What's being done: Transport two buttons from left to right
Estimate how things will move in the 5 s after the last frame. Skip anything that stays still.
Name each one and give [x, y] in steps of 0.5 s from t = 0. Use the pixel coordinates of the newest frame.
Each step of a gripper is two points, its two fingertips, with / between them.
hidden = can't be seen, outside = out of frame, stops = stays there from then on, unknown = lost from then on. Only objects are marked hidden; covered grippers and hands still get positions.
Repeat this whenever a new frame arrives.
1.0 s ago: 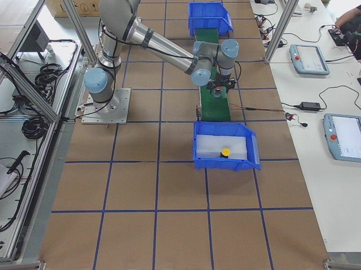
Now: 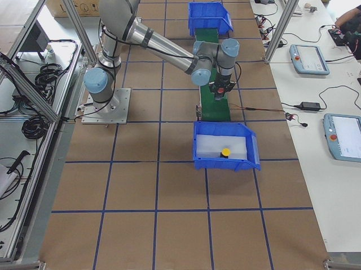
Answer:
red push button: [219, 93] [224, 106] [229, 118] [225, 130] [220, 141] stops
robot gripper: [215, 94]/[225, 94] [220, 107]/[229, 107] [224, 119]/[234, 119] [221, 131]/[230, 131] [215, 143]/[225, 143] [210, 121]/[225, 121] [205, 94]/[226, 95] [203, 72]/[220, 76] [201, 50]/[213, 58] [202, 38]/[209, 47] [205, 35]/[208, 46]

